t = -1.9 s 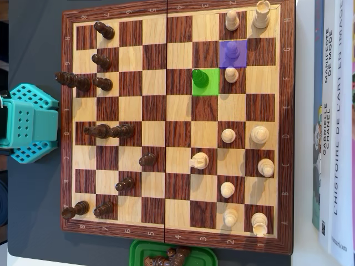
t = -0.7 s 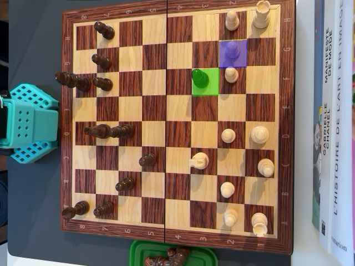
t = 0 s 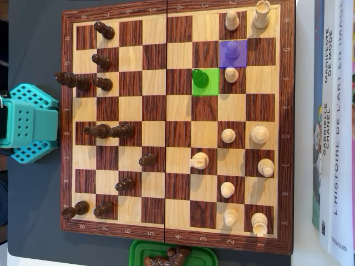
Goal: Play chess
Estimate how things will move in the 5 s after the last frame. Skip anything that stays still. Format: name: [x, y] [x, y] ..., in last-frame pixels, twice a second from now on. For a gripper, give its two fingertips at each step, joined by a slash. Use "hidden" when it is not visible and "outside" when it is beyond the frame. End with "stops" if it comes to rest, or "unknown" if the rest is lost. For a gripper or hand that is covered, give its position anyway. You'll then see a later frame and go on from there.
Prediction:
gripper: outside [31, 23]/[31, 61] [104, 39]/[108, 63] [140, 47]/[146, 67] [152, 47]/[158, 66] [185, 30]/[193, 47] [207, 21]/[215, 37] [219, 22]/[227, 37] [222, 30]/[229, 45] [222, 35]/[230, 50] [223, 37]/[230, 52]

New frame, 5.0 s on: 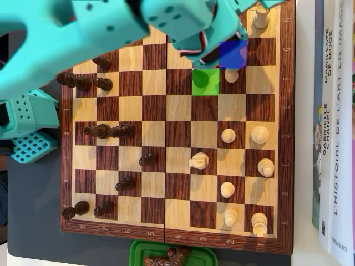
dark brown chess pawn: [200, 78] [200, 78] [200, 78] [200, 78] [200, 78] [200, 78] [200, 78] [200, 78] [200, 78] [186, 92] [159, 141]
gripper: [223, 37]/[230, 52] [228, 35]/[235, 50] [227, 25]/[234, 42] [183, 60]/[189, 78] [190, 54]/[196, 71] [190, 58]/[196, 74] [190, 61]/[196, 77] [190, 64]/[196, 79] [190, 66]/[192, 71] [180, 62]/[182, 68] [141, 139]/[141, 145]

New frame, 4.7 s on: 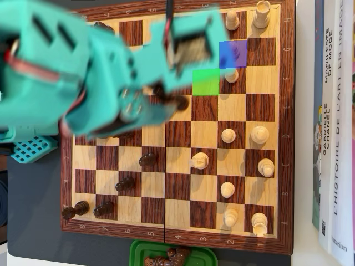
dark brown chess pawn: [176, 101] [148, 168] [120, 234] [129, 250] [148, 254] hidden hidden [151, 258] stops
gripper: [162, 90]/[164, 96] [130, 180]/[130, 186] [108, 235]/[107, 240] [135, 259]/[133, 264] [145, 262]/outside [147, 262]/outside [159, 189]/[160, 205] [153, 62]/[159, 73] [182, 32]/[187, 43] [212, 27]/[217, 37] [218, 32]/[223, 43]

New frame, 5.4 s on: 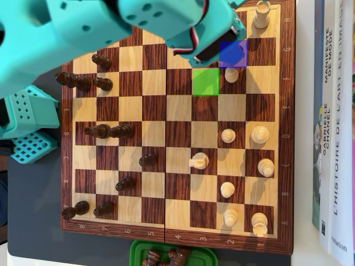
gripper: [224, 33]/[229, 43] [223, 37]/[228, 47] [228, 35]/[233, 45] [226, 38]/[231, 48] [226, 38]/[231, 48] [226, 38]/[228, 42] [213, 33]/[215, 36] [189, 64]/[190, 67] [200, 75]/[201, 79] [197, 73]/[198, 77] [197, 70]/[198, 74]

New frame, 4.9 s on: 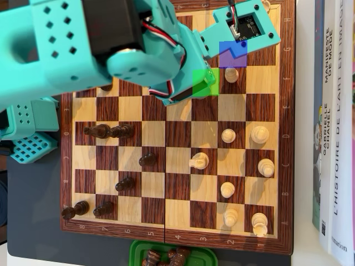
gripper: [197, 70]/[198, 74] [197, 71]/[198, 75] [197, 71]/[200, 81] [198, 69]/[204, 84] [198, 52]/[205, 70] [129, 100]/[131, 124] [120, 123]/[118, 149] outside outside stops

